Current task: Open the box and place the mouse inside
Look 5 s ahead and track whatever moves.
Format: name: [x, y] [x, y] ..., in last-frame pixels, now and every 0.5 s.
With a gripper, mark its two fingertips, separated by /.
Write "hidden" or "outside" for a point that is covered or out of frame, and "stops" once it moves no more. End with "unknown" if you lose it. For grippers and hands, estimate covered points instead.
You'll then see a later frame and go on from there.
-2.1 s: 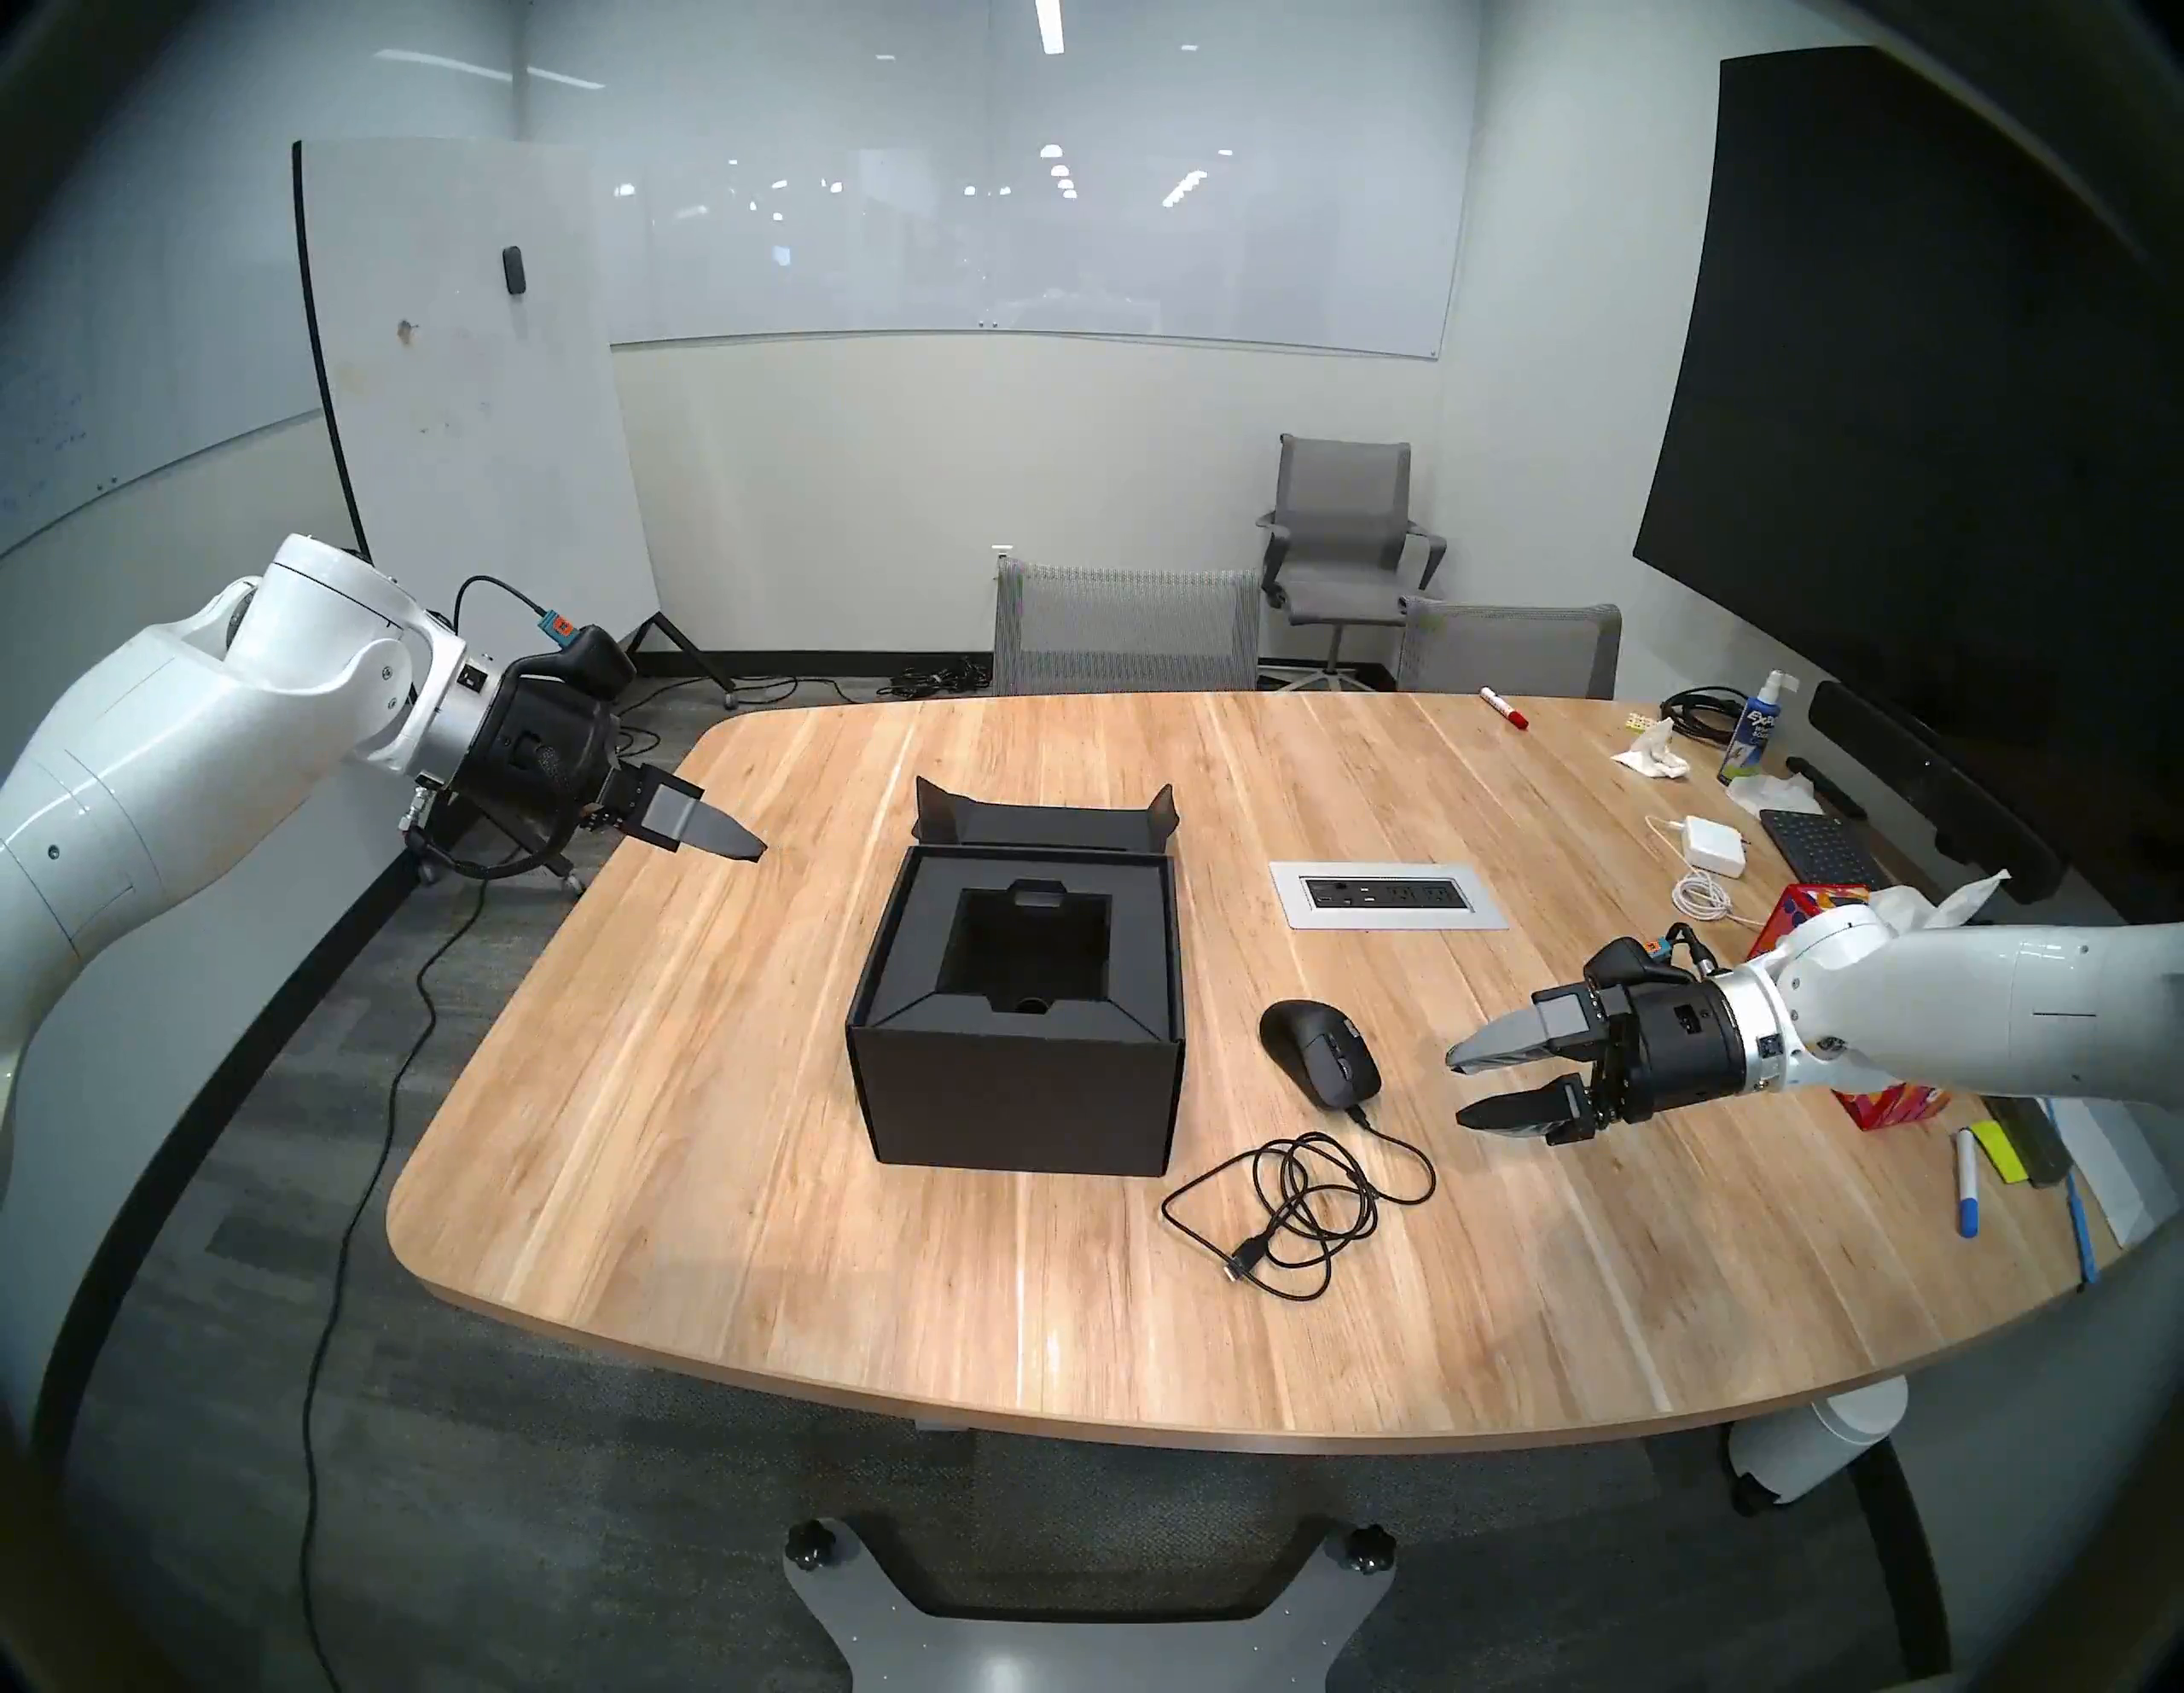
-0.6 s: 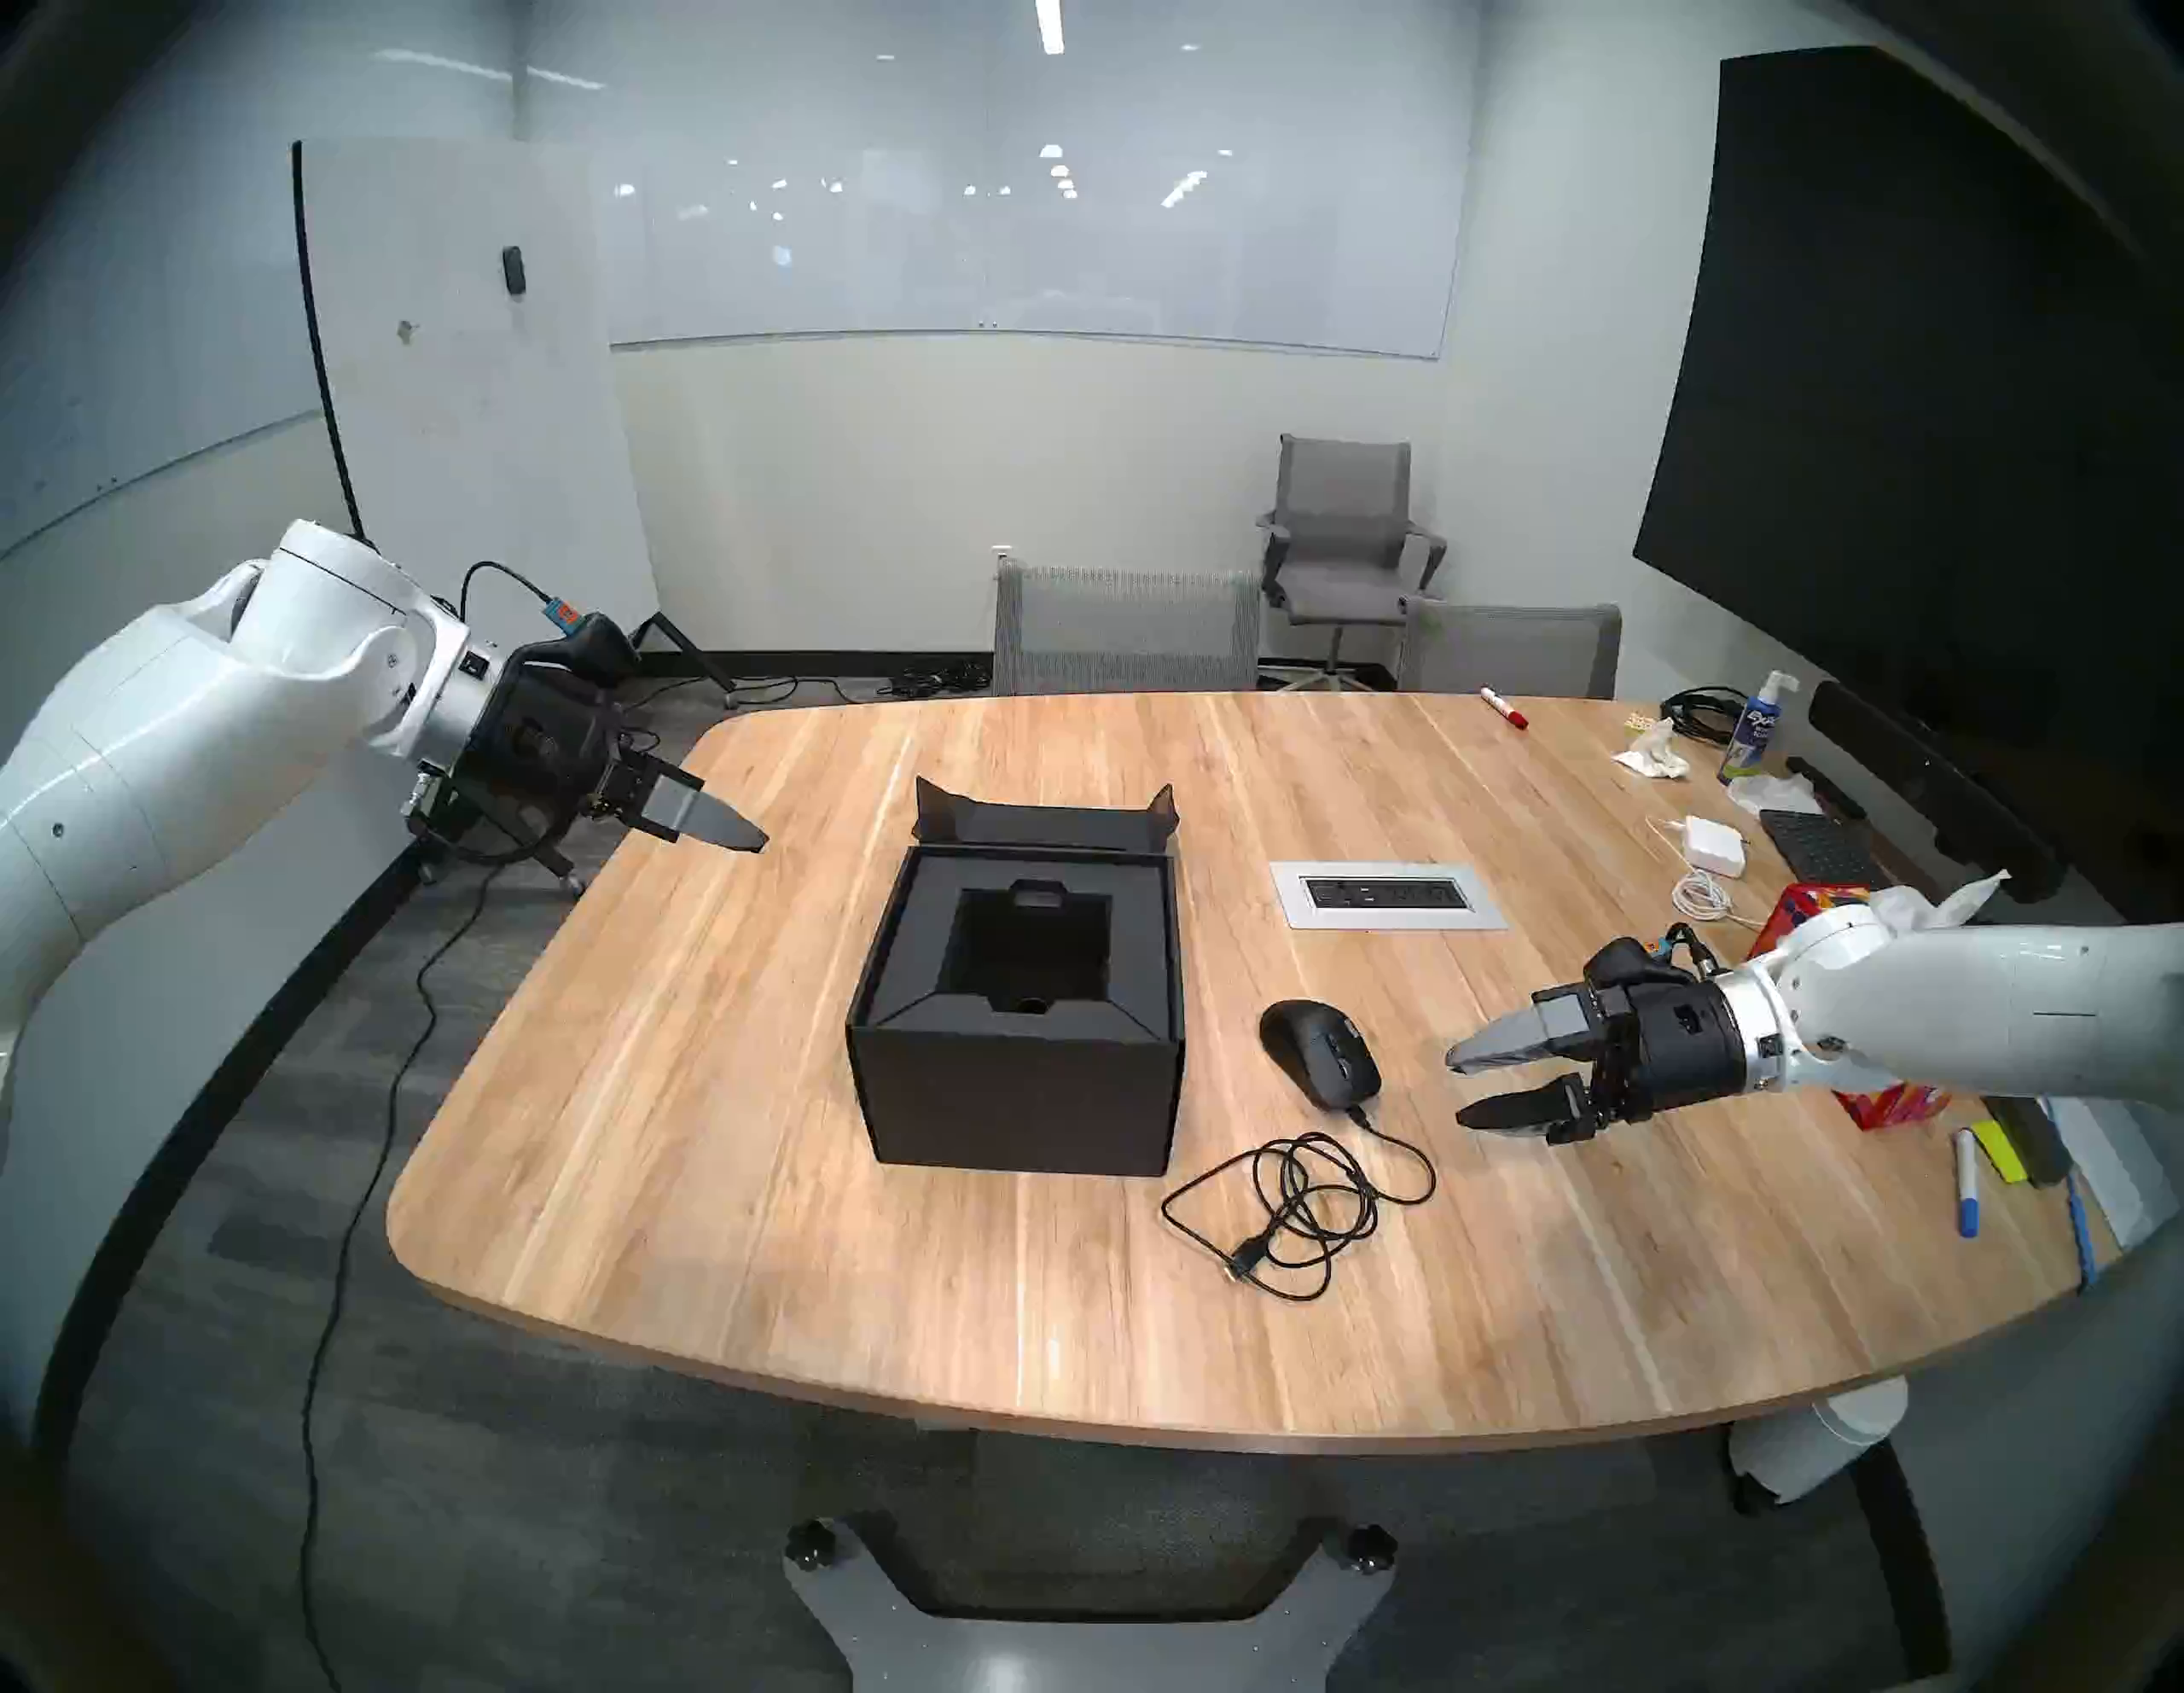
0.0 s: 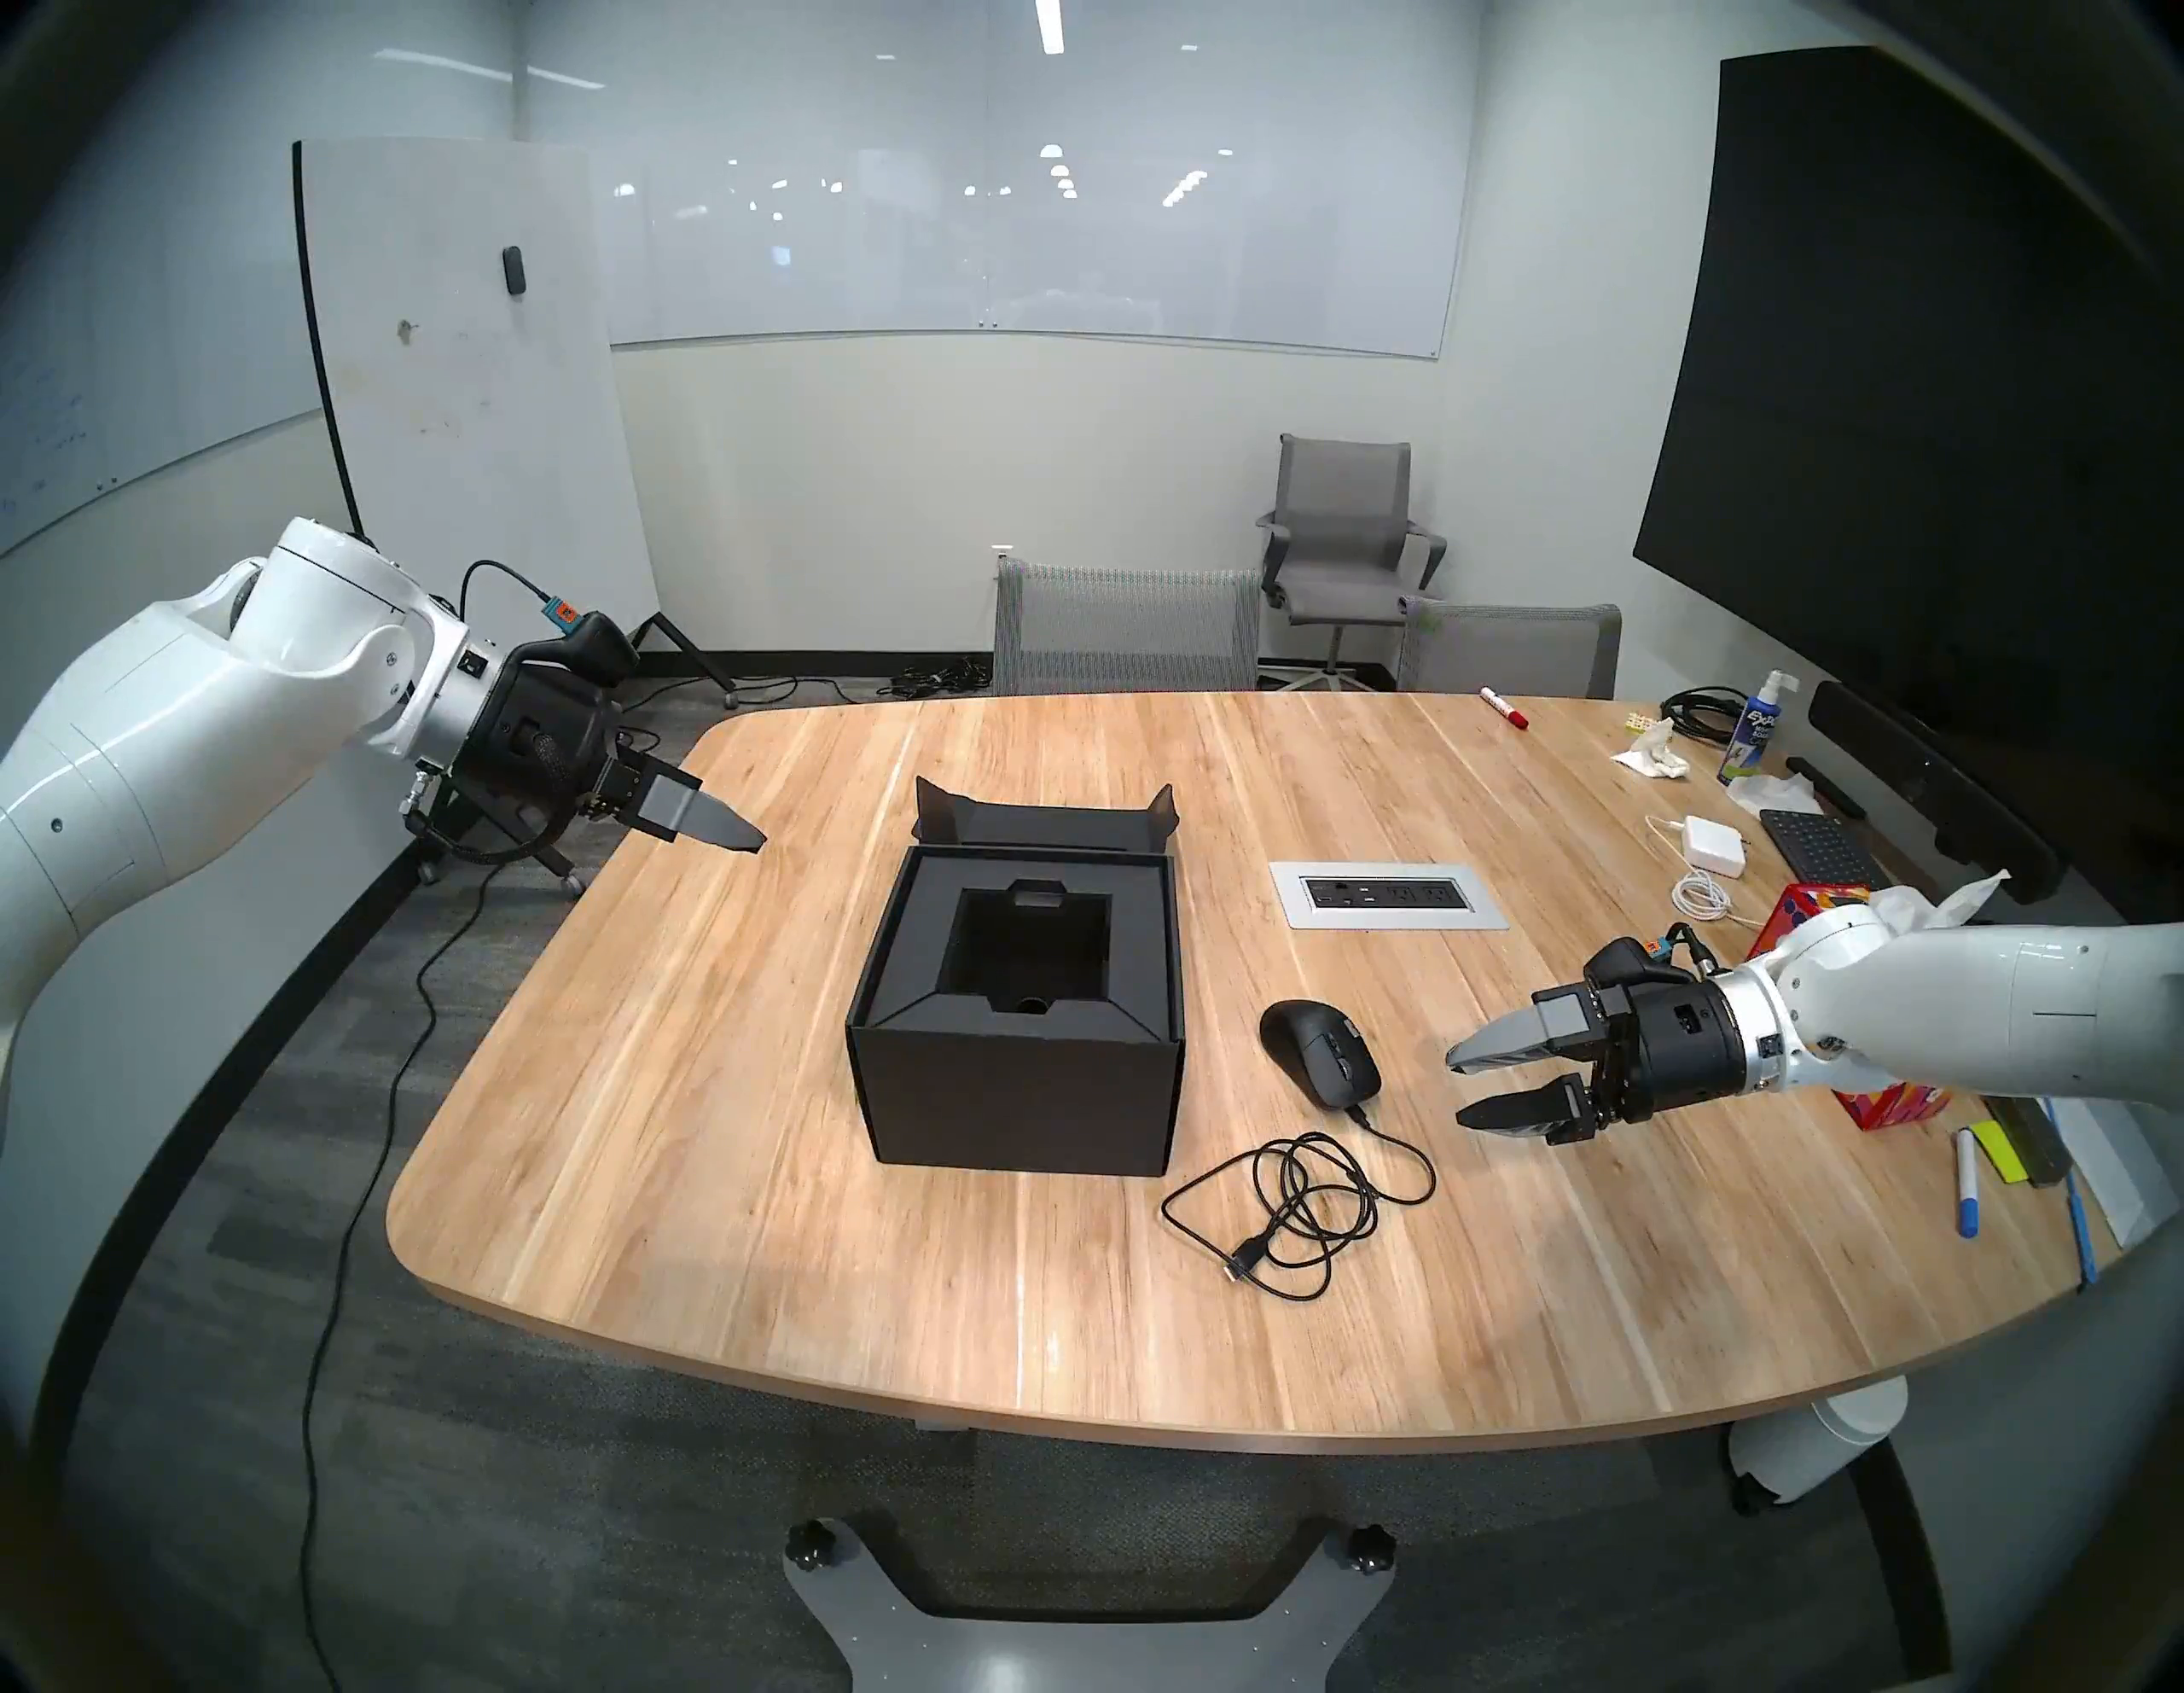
robot's right gripper: [1456, 1118]/[1449, 1065] [1456, 1118]/[1449, 1065] [1462, 1127]/[1446, 1076] [1452, 1125]/[1429, 1081] [1451, 1111]/[1423, 1070] [1438, 1103]/[1407, 1064] [1424, 1087]/[1387, 1053] [1409, 1086]/[1369, 1056] [1414, 1095]/[1366, 1070] [1419, 1094]/[1366, 1072] [1425, 1077]/[1368, 1056]

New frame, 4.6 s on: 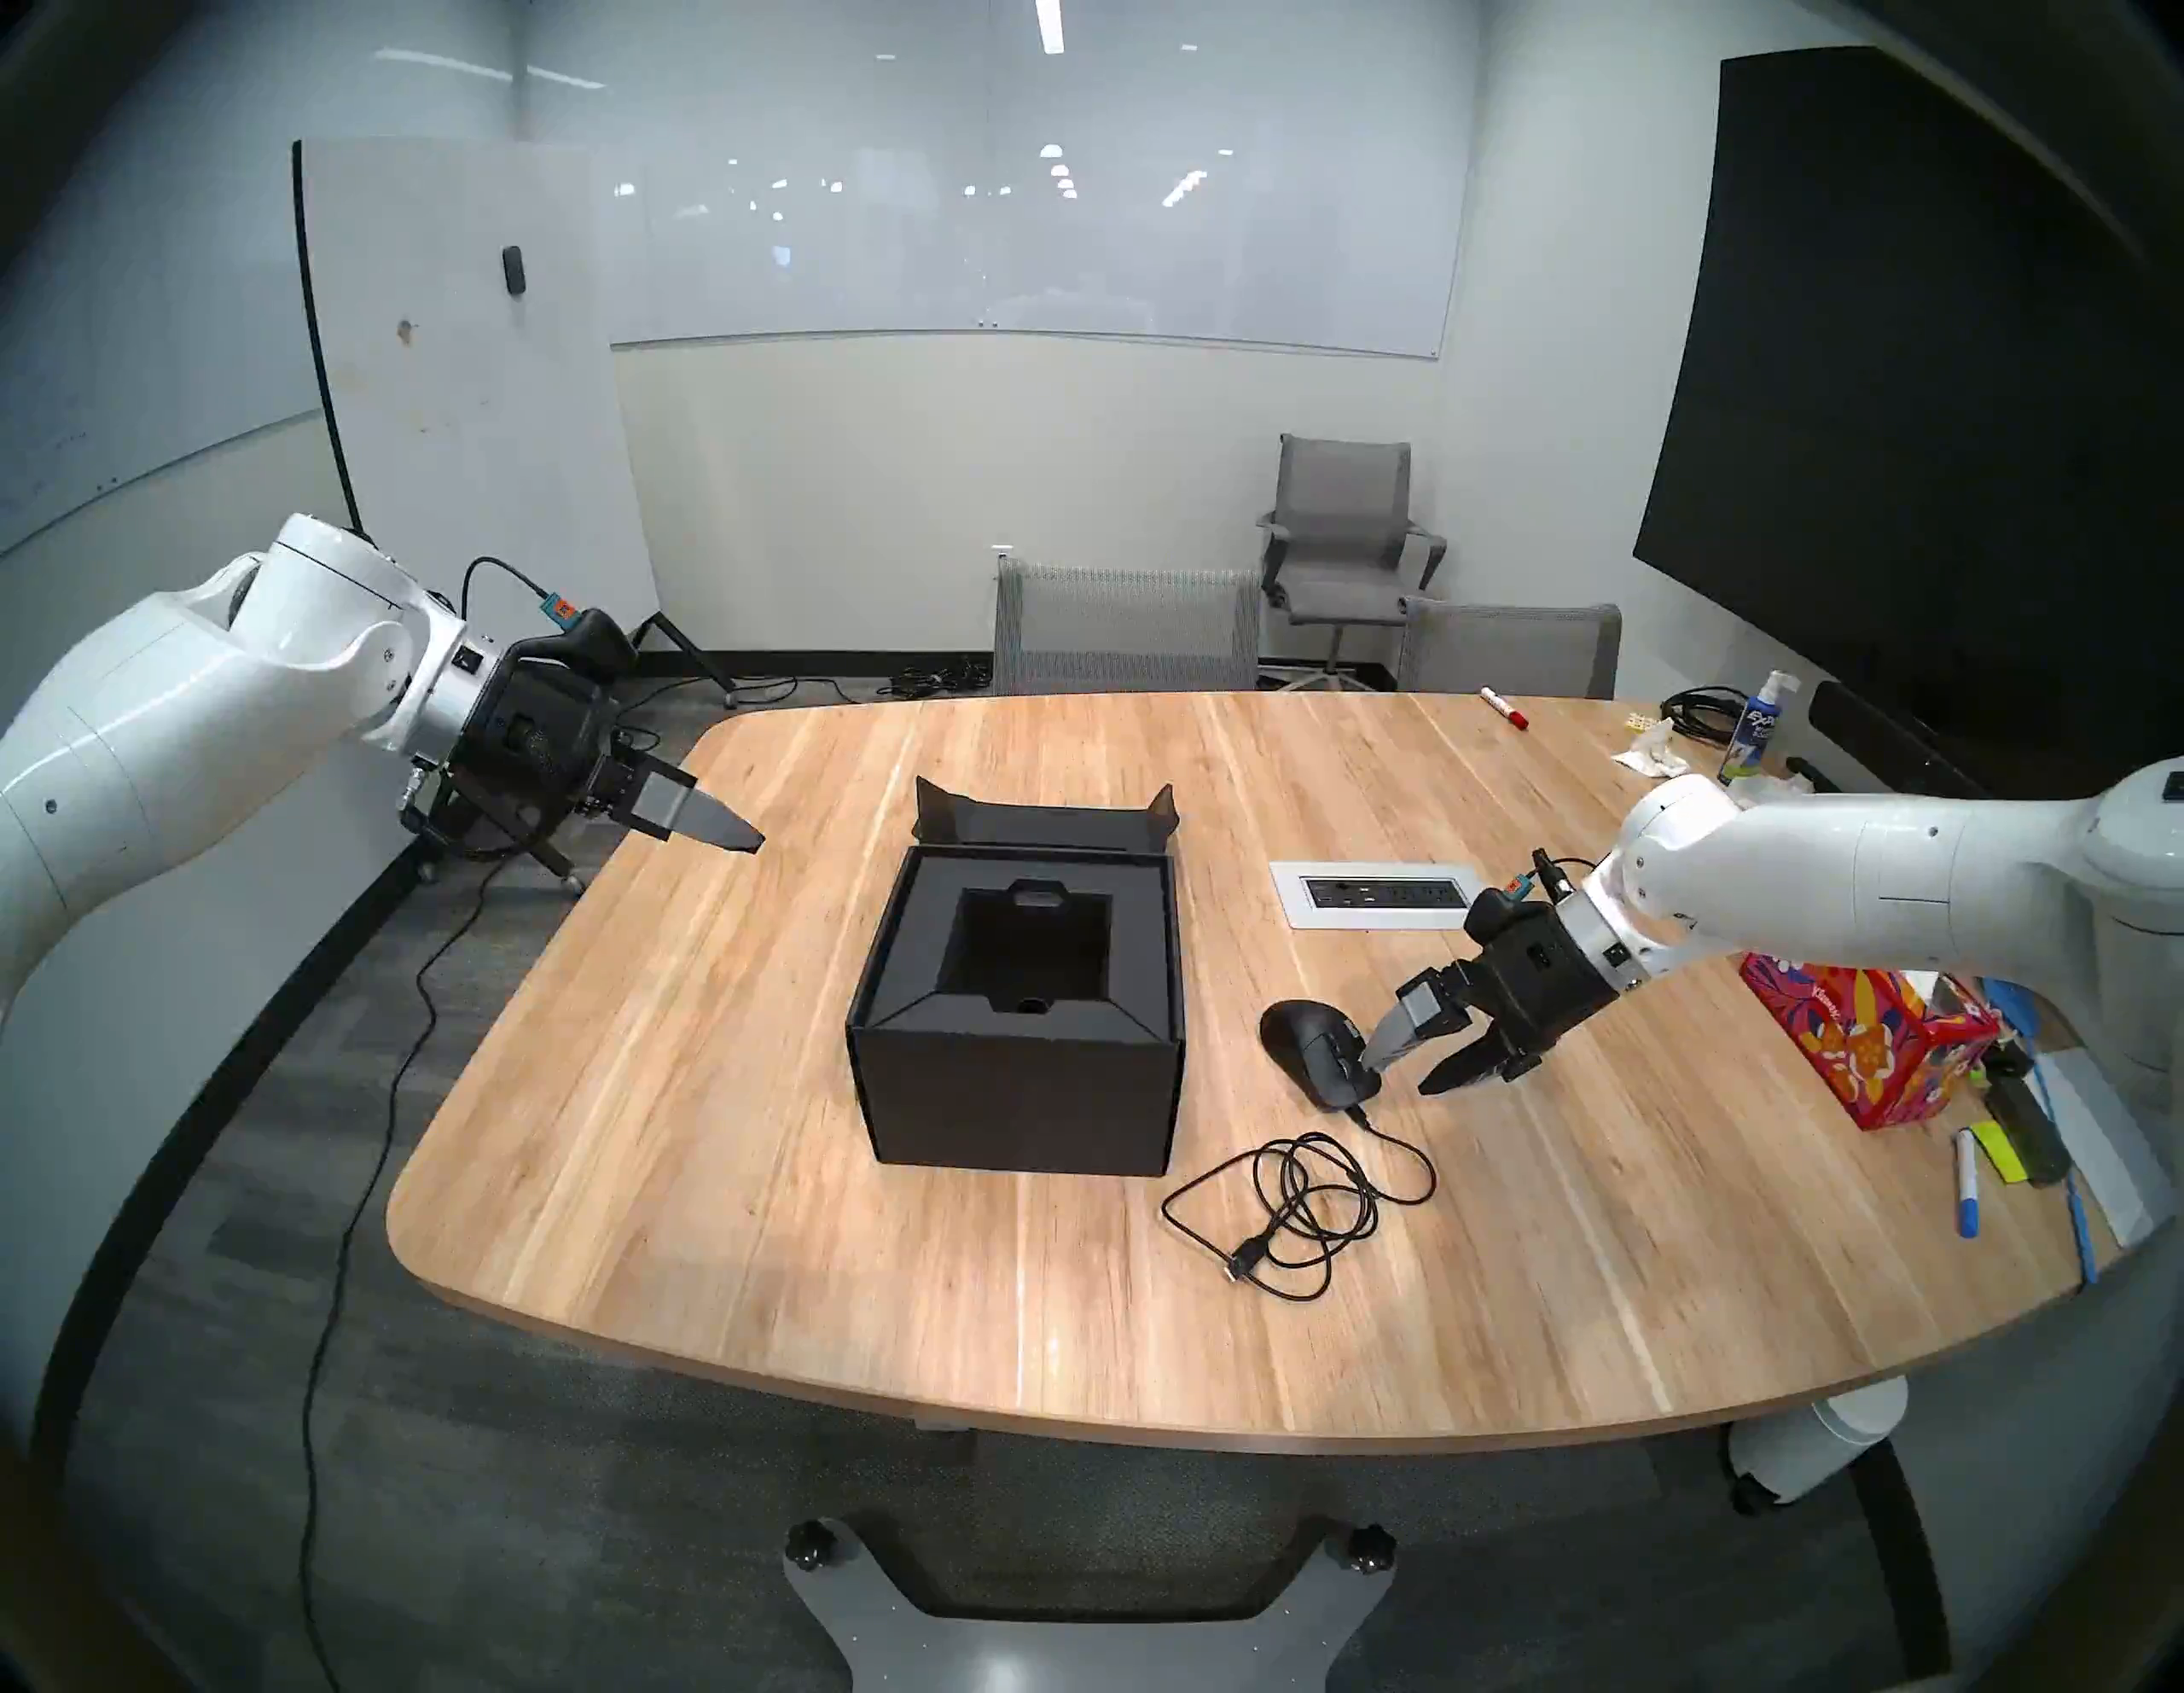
robot's right gripper: [1419, 1091]/[1365, 1069] [1424, 1075]/[1367, 1054] [1416, 1070]/[1357, 1052] [1418, 1064]/[1357, 1050] [1401, 1041]/[1341, 1032] [1380, 1035]/[1320, 1027] [1385, 1039]/[1321, 1034] [1379, 1025]/[1314, 1024] [1357, 1020]/[1292, 1018] [1358, 1033]/[1292, 1037] [1359, 1040]/[1292, 1048]

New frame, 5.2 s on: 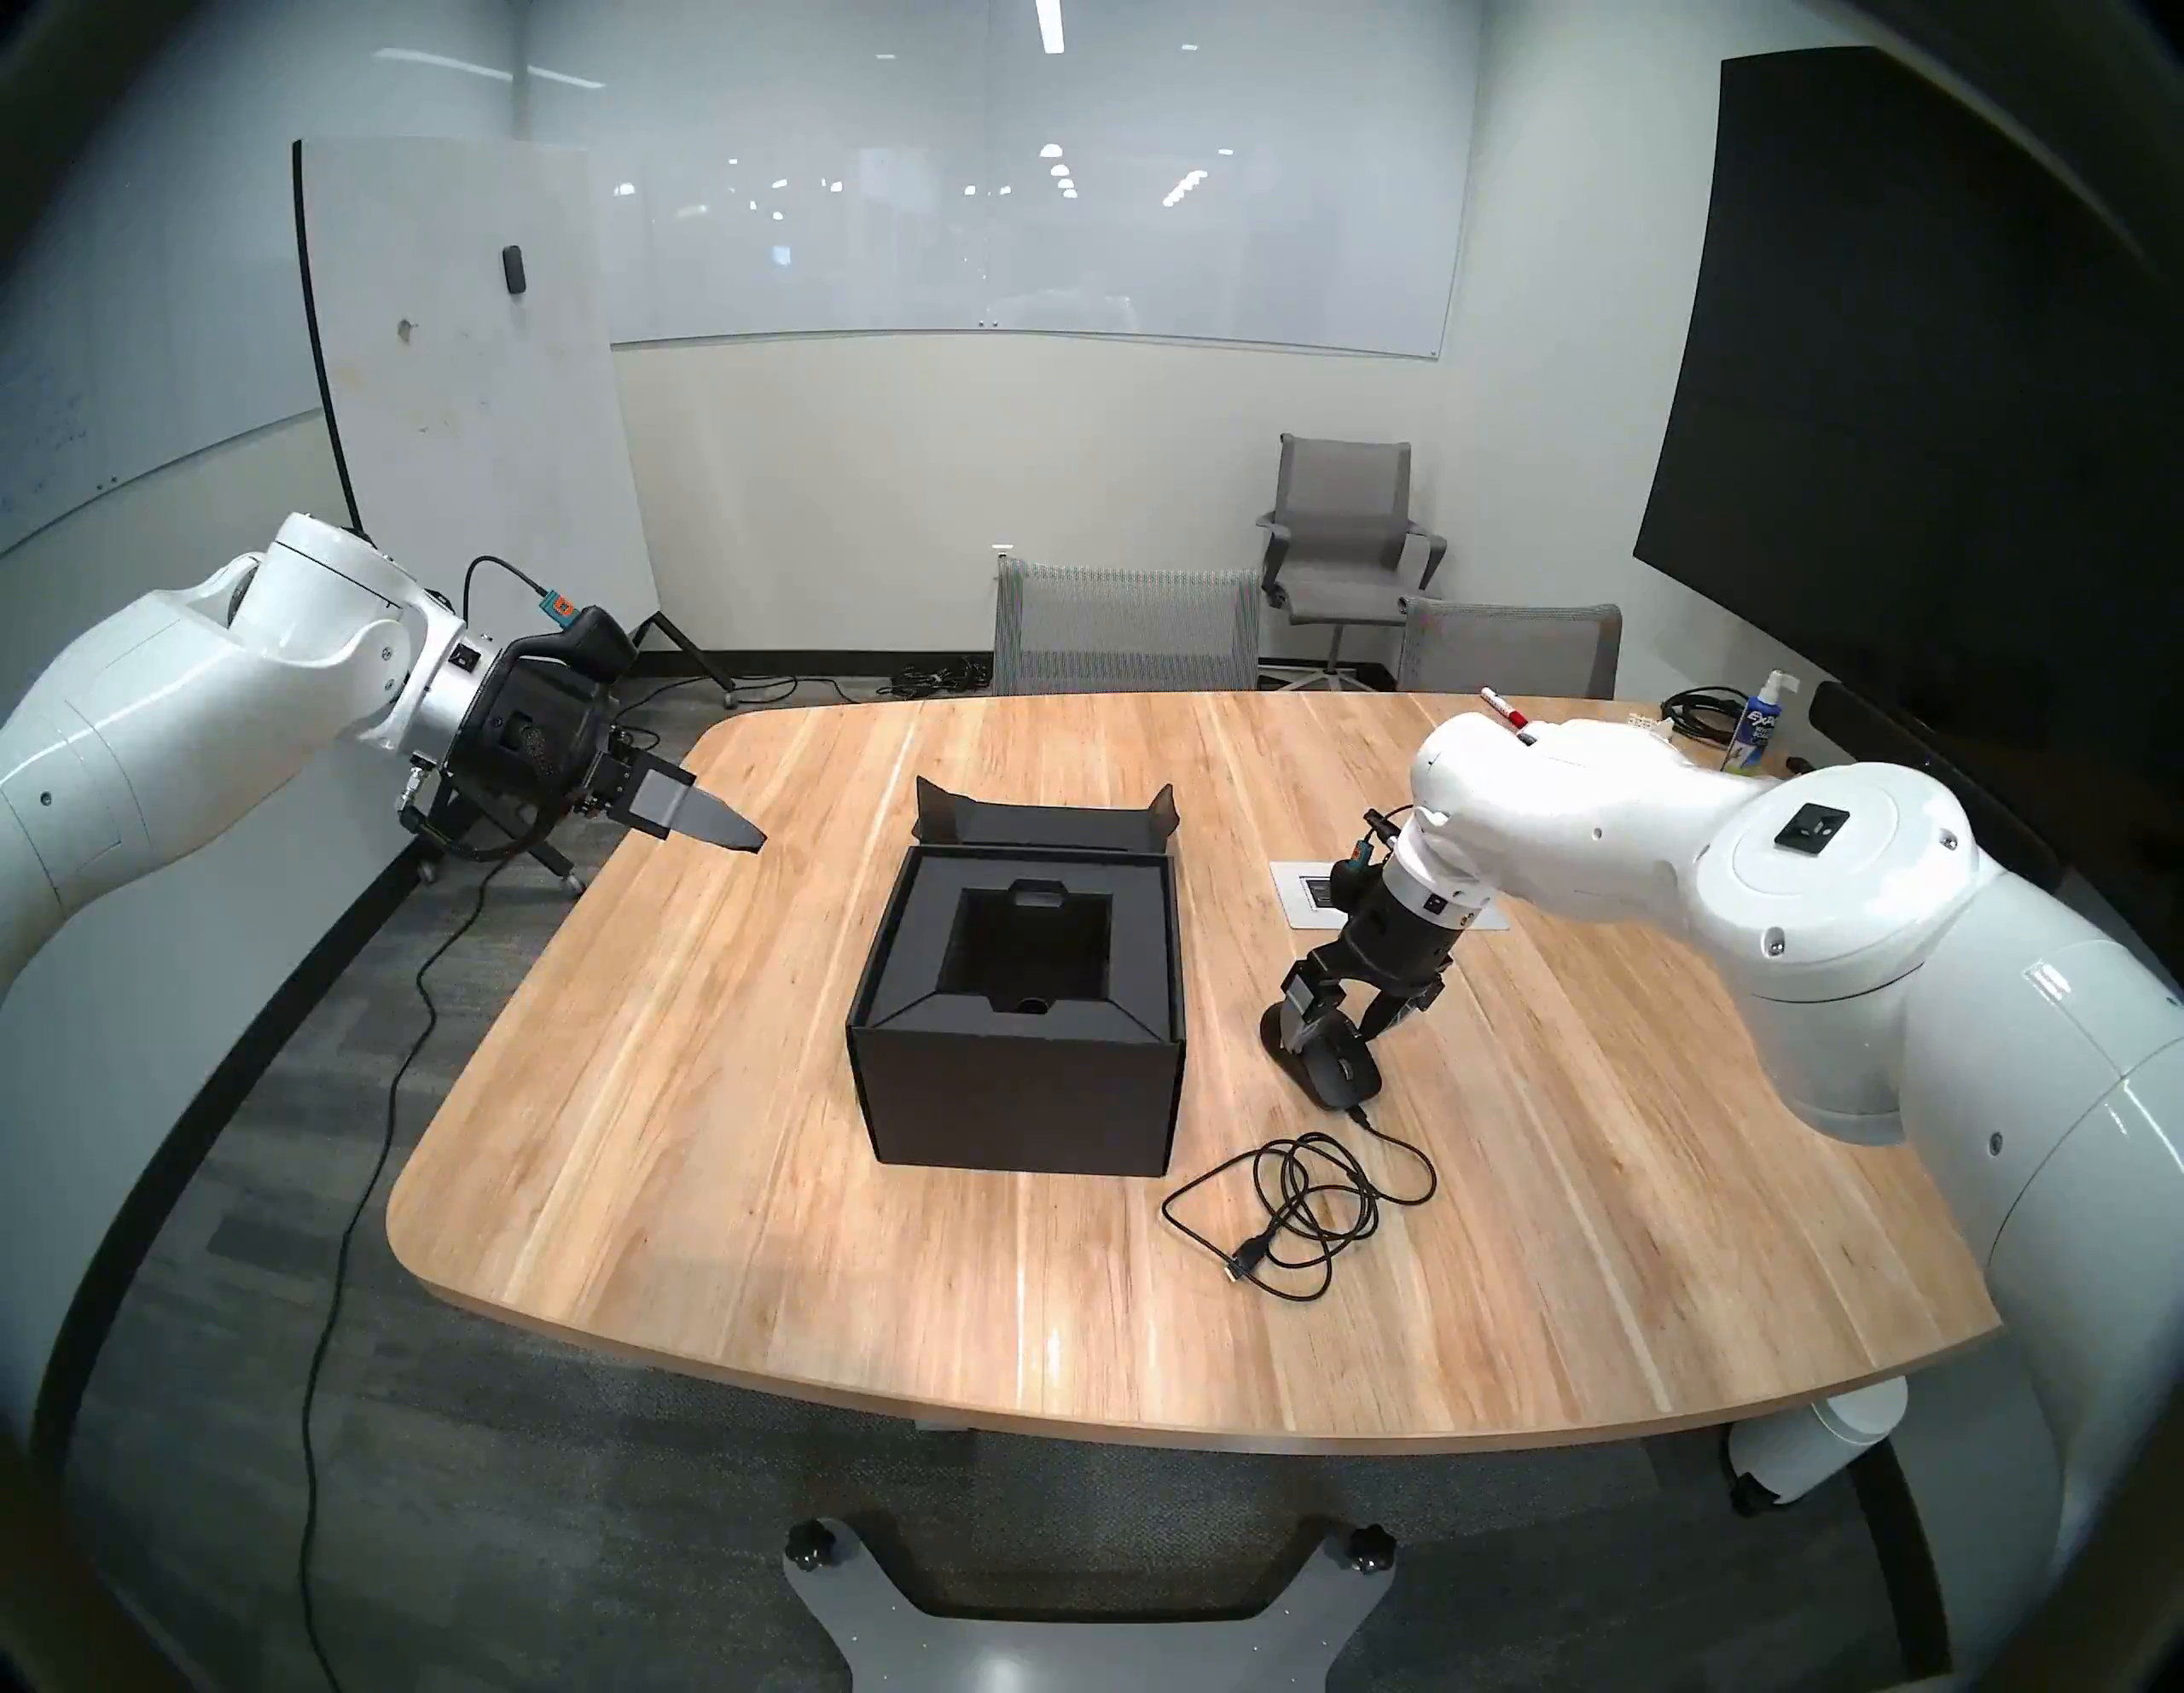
black wired mouse: [1321, 1051] [1320, 1052] [1317, 1055] [1319, 1054] [1326, 1043] [1331, 1011] [1331, 978] [1328, 947] [1318, 913] [1297, 887] [1279, 866]
robot's right gripper: [1357, 1040]/[1291, 1048] [1353, 1039]/[1286, 1050] [1348, 1047]/[1288, 1060] [1336, 1045]/[1305, 1052] [1343, 1039]/[1313, 1046] [1348, 1004]/[1318, 1011] [1347, 972]/[1319, 981] [1350, 937]/[1322, 949] [1343, 904]/[1315, 917] [1319, 872]/[1290, 886] [1300, 854]/[1271, 868]

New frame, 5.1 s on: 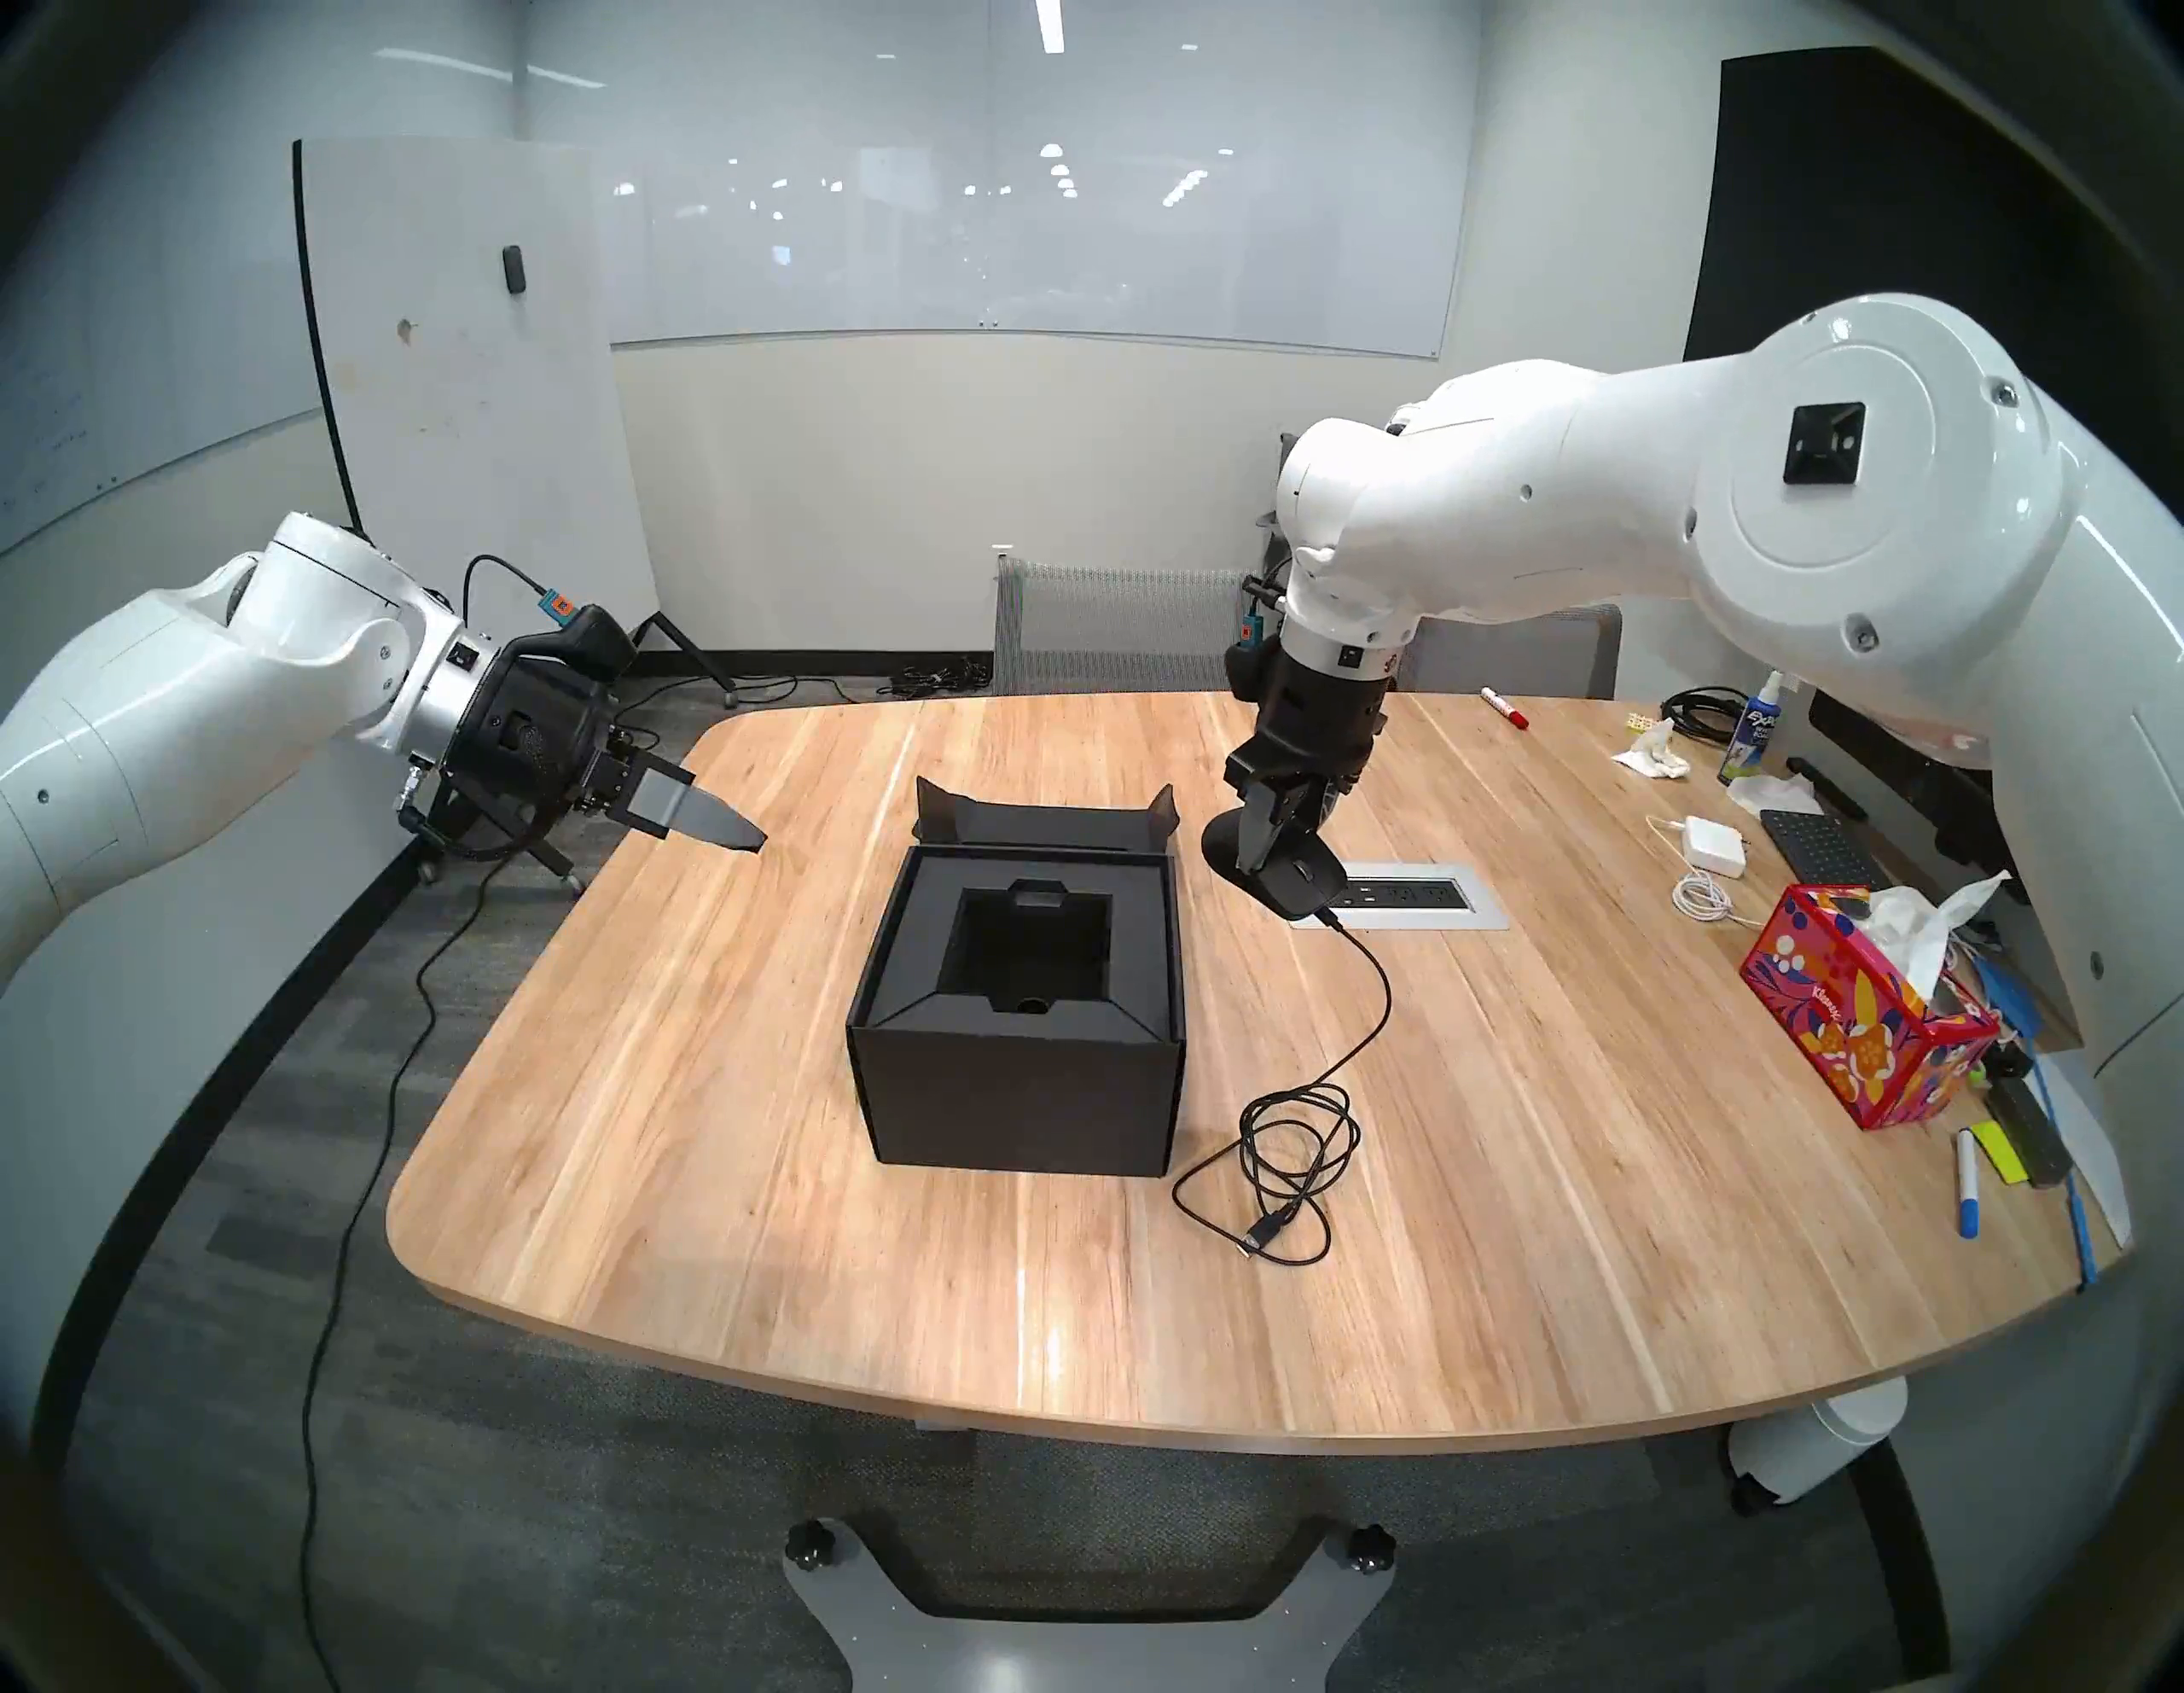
black wired mouse: [1276, 864] [1248, 833] [1227, 812] [1216, 812] [1211, 812] [1211, 812] [1209, 840] [1209, 864] [1215, 840] stops
robot's right gripper: [1297, 849]/[1267, 864] [1275, 819]/[1245, 834] [1245, 792]/[1215, 807] [1231, 796]/[1201, 811] [1231, 794]/[1201, 808] [1231, 794]/[1201, 809] [1227, 794]/[1204, 806] [1197, 773]/[1194, 774] [1187, 764]/[1184, 766] [1226, 770]/[1165, 797] [1239, 773]/[1165, 803]

